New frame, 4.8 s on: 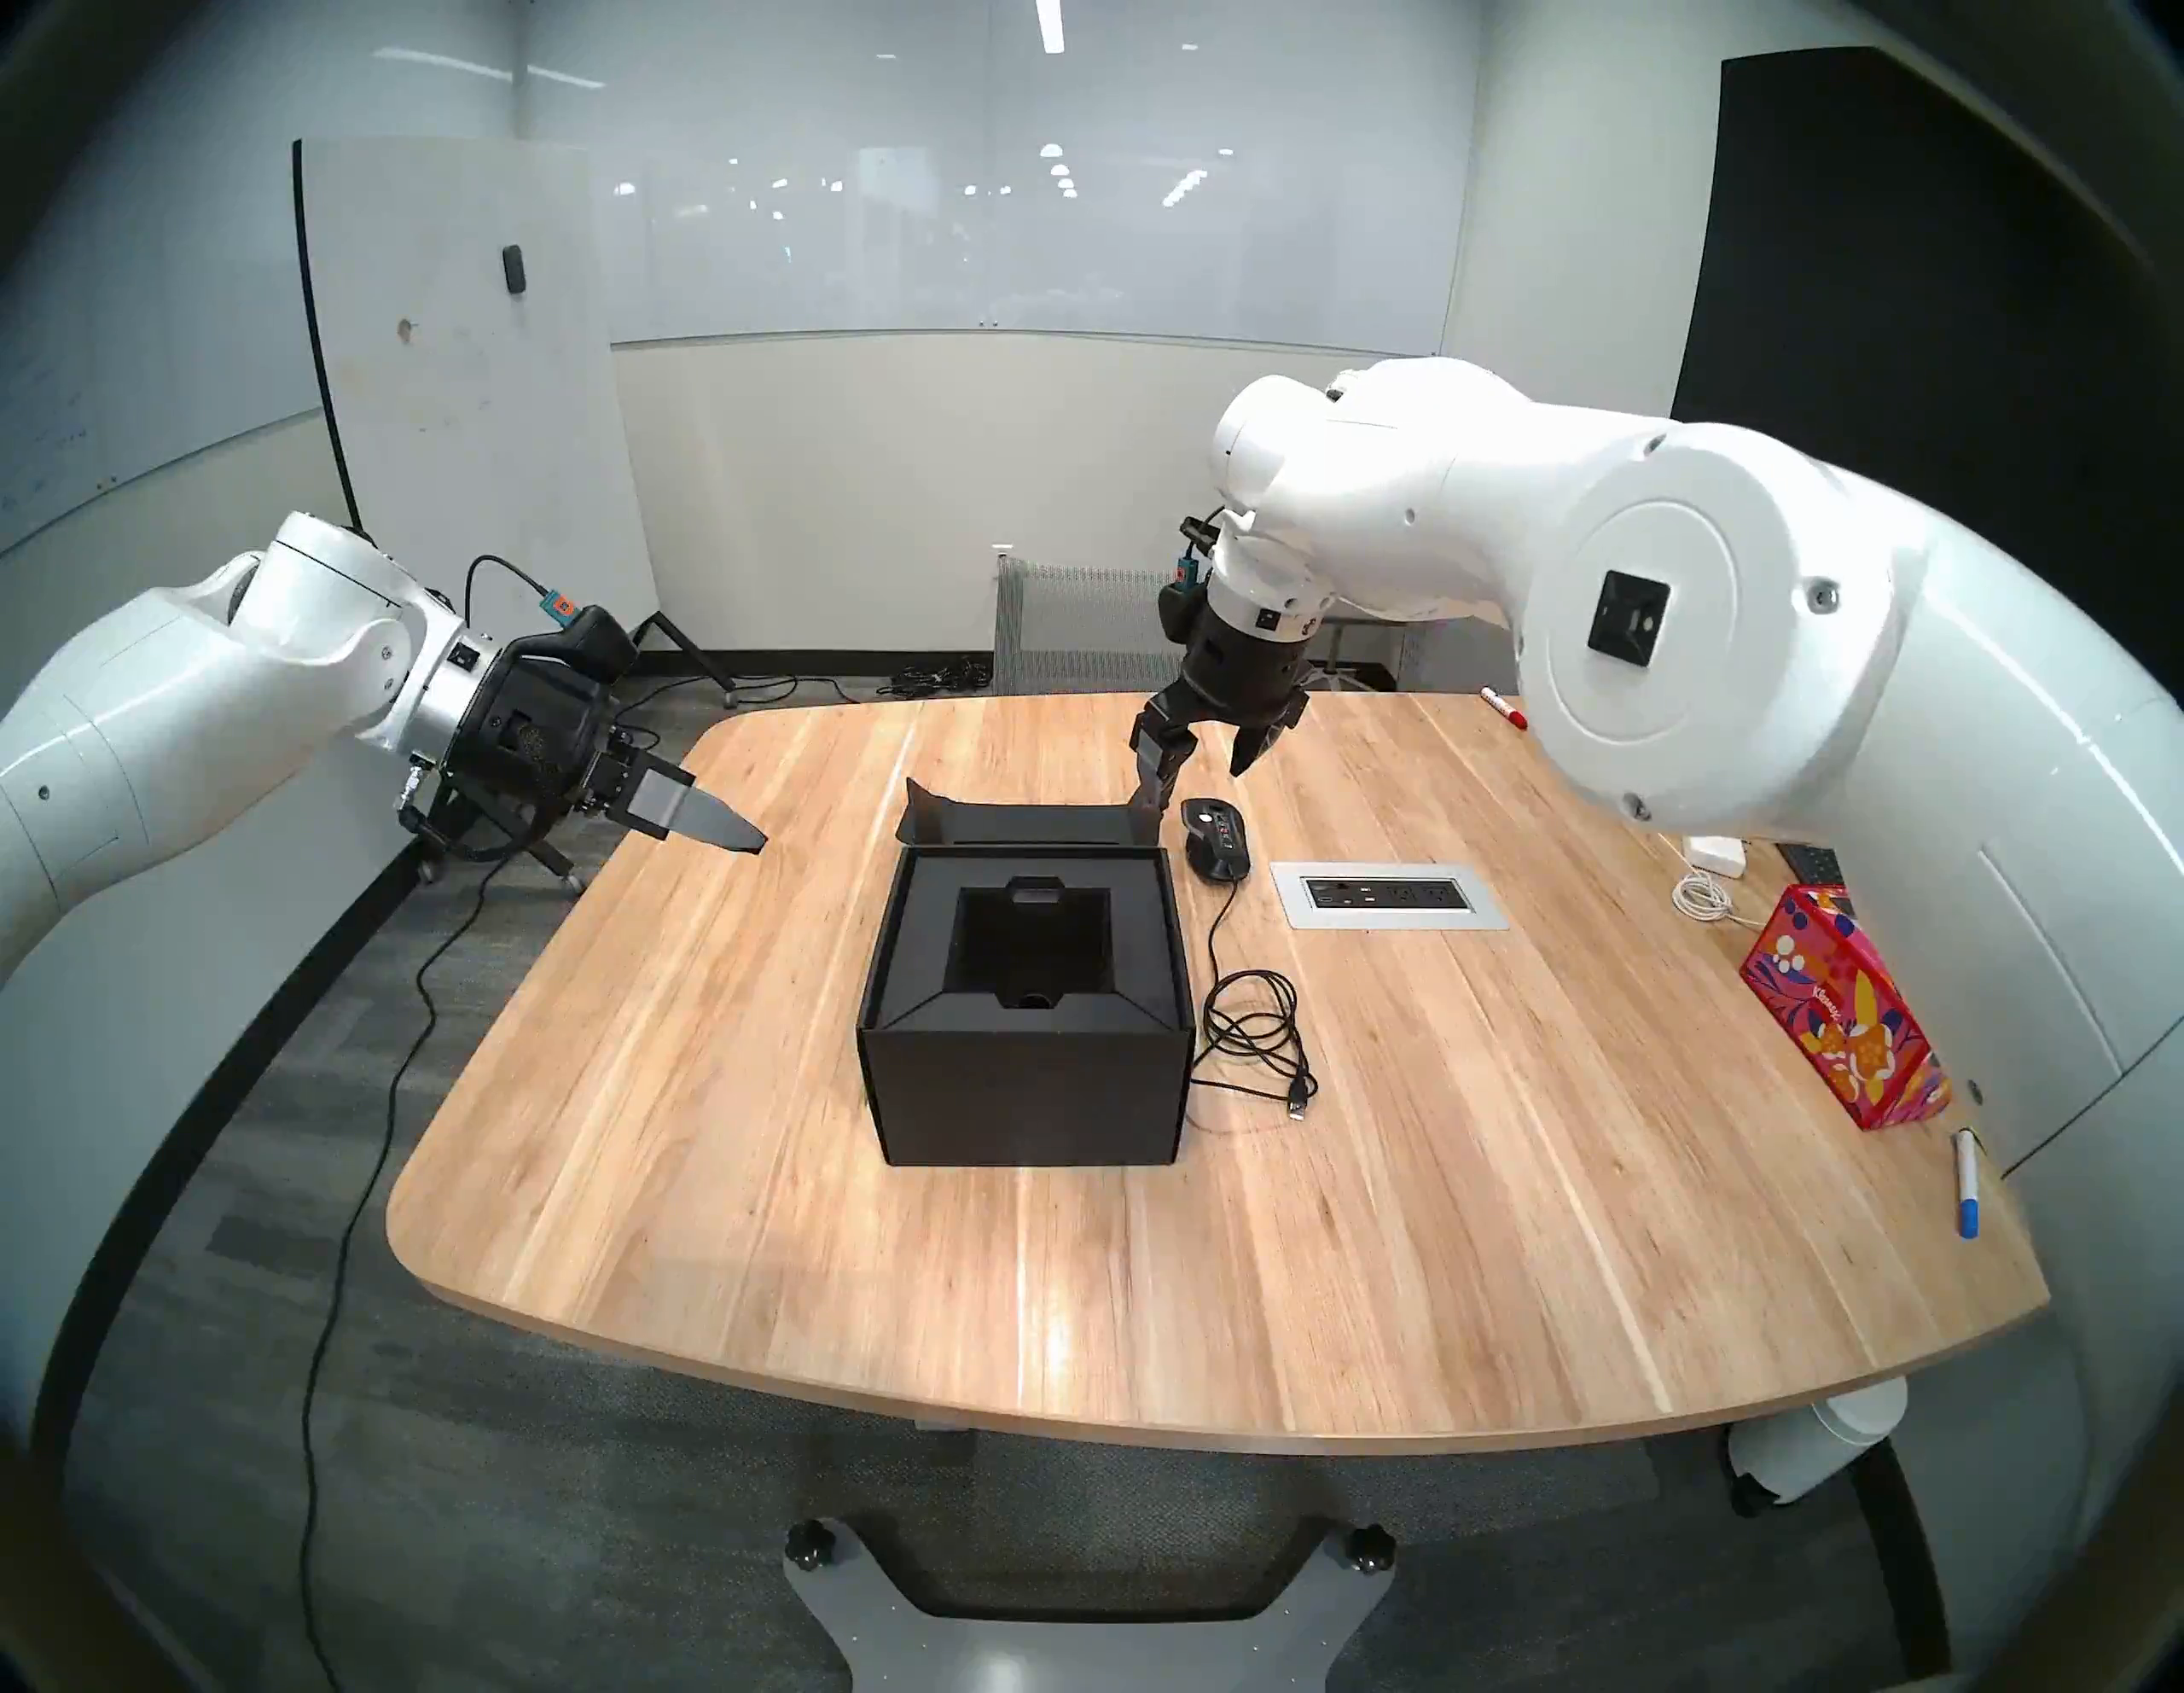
robot's right gripper: [1234, 772]/[1161, 803] [1252, 785]/[1179, 813] [1266, 815]/[1191, 839] [1283, 843]/[1205, 862] [1294, 855]/[1214, 869] [1277, 866]/[1199, 878] [1272, 894]/[1195, 905] [1278, 904]/[1200, 915] [1268, 916]/[1190, 925] [1260, 927]/[1183, 935] [1256, 946]/[1179, 952]

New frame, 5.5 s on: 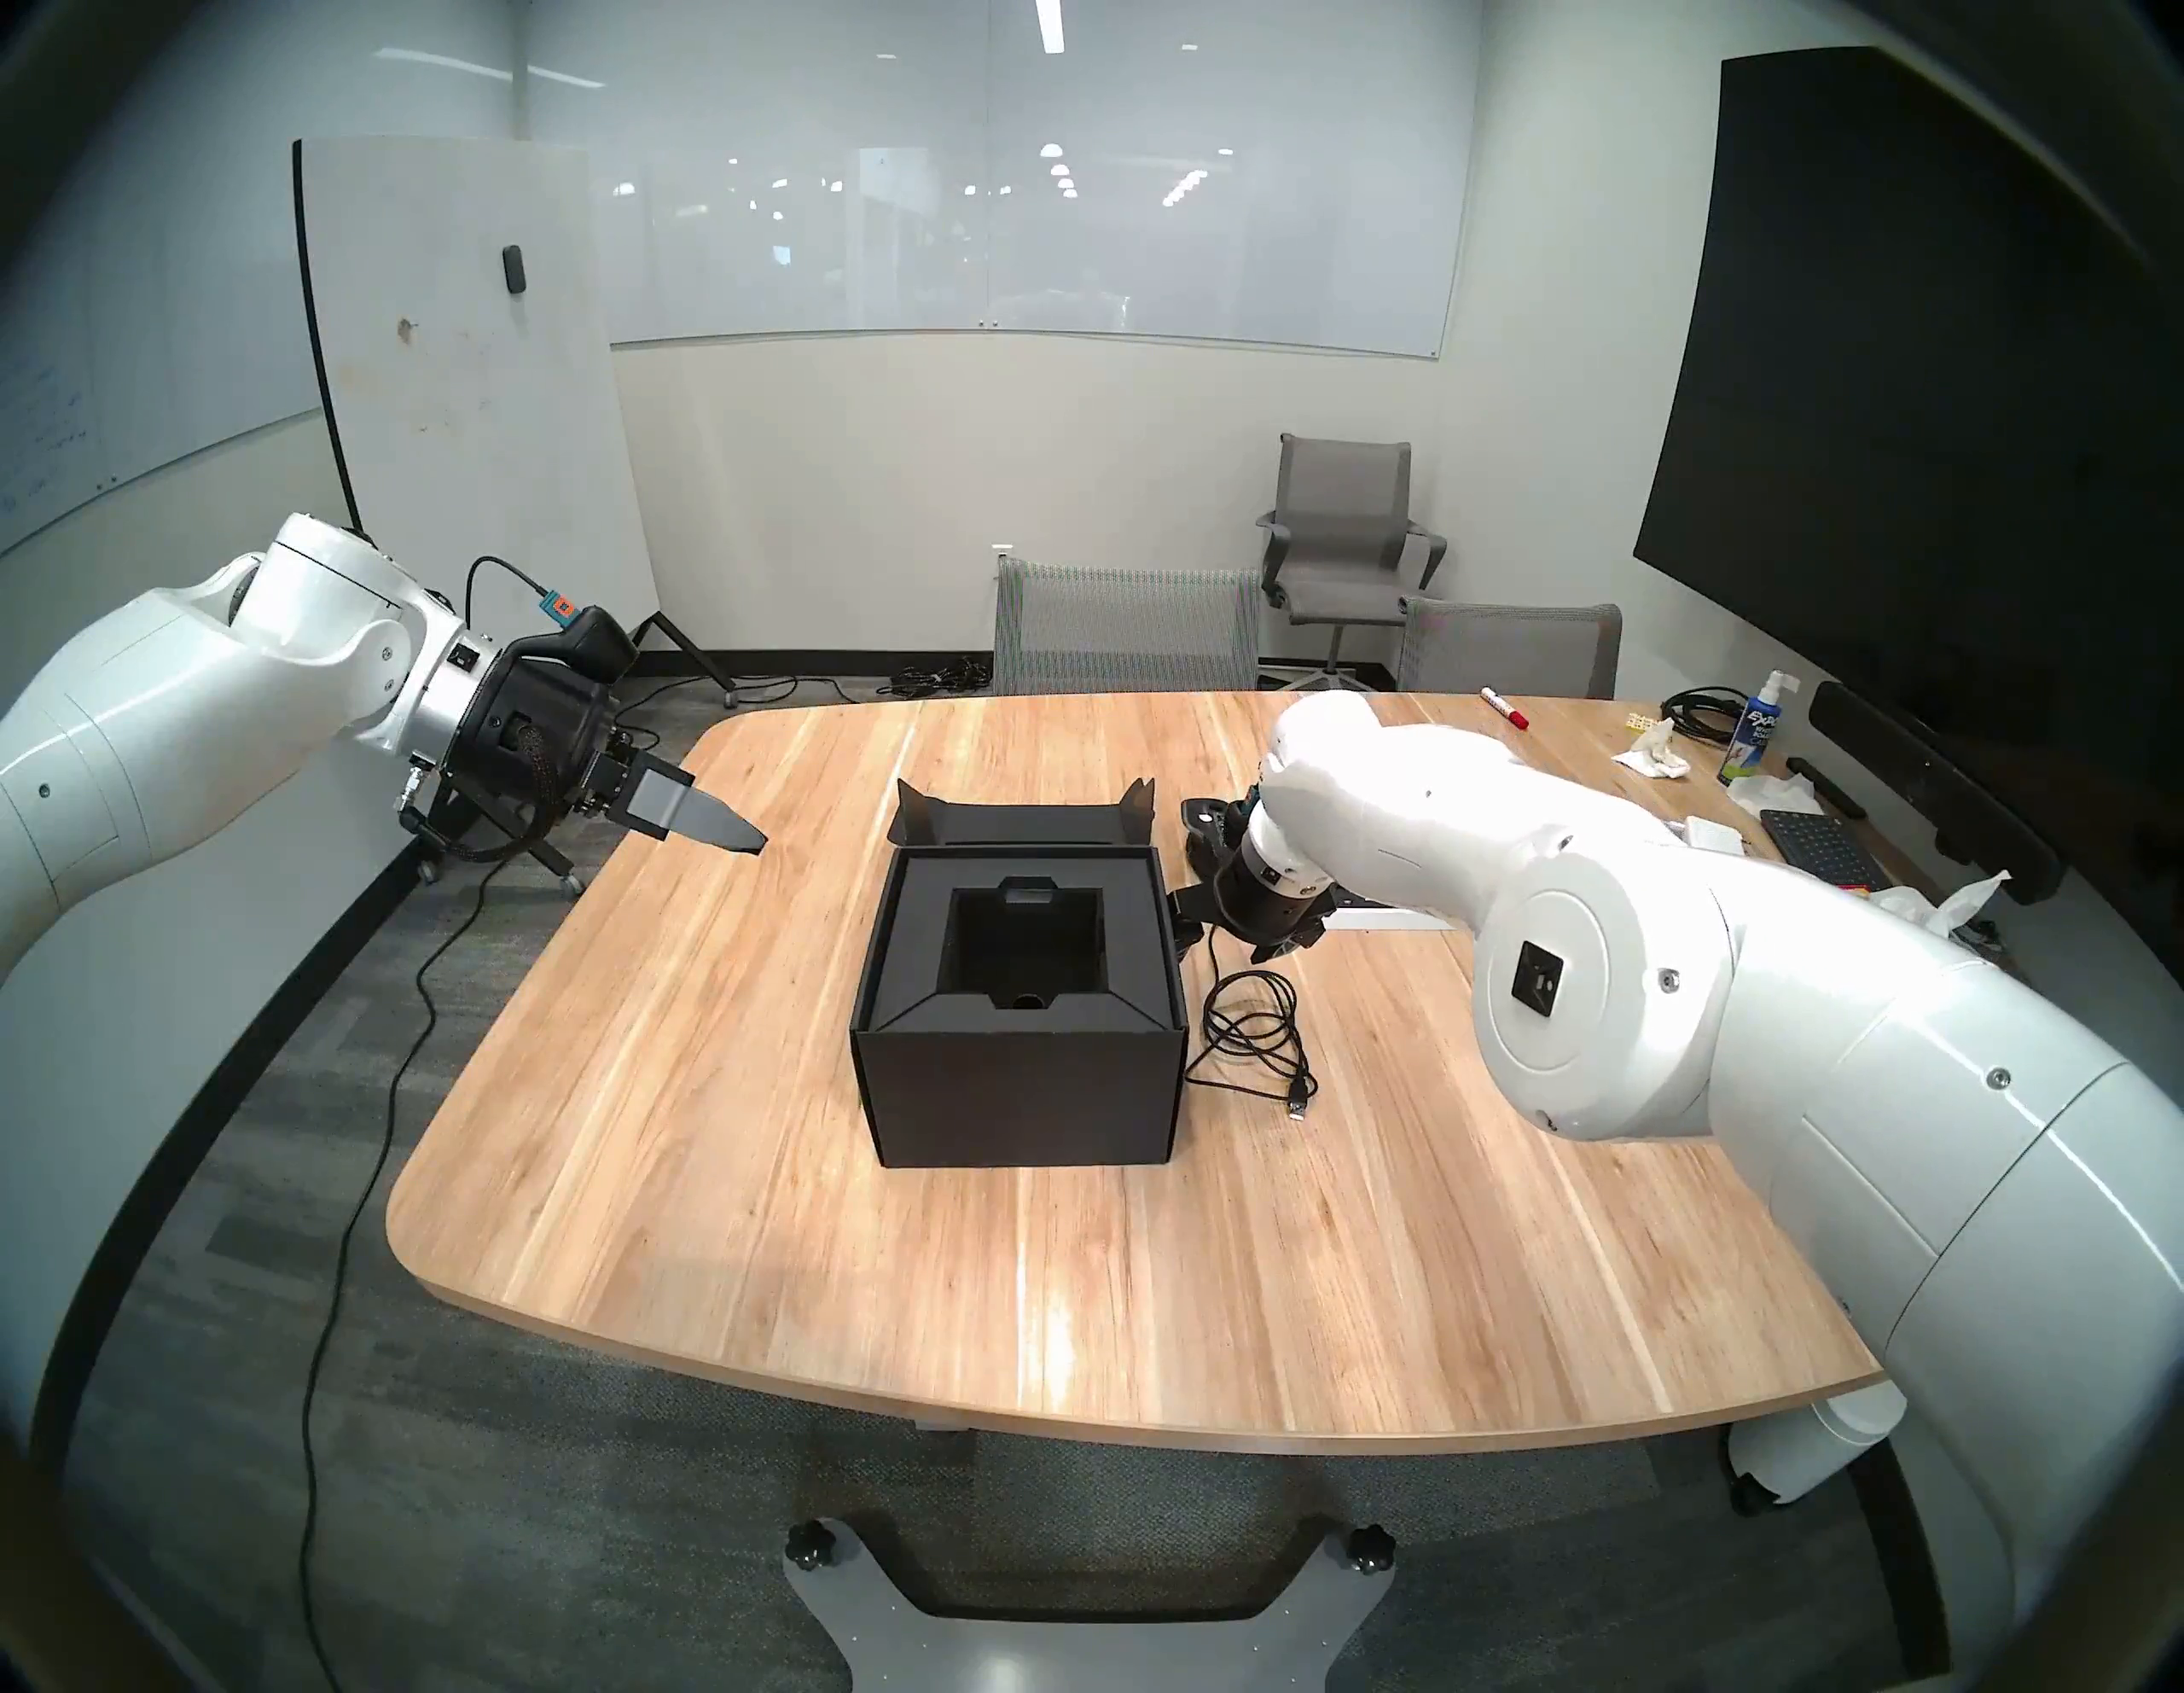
robot's right gripper: [1251, 958]/[1174, 962] [1242, 973]/[1165, 975] [1242, 991]/[1164, 990] [1249, 1000]/[1170, 997] [1246, 999]/[1176, 994] [1251, 992]/[1173, 988] [1246, 985]/[1166, 982] [1238, 1000]/[1158, 993] [1237, 1004]/[1157, 994] [1233, 1024]/[1153, 1010] [1235, 1041]/[1153, 1026]

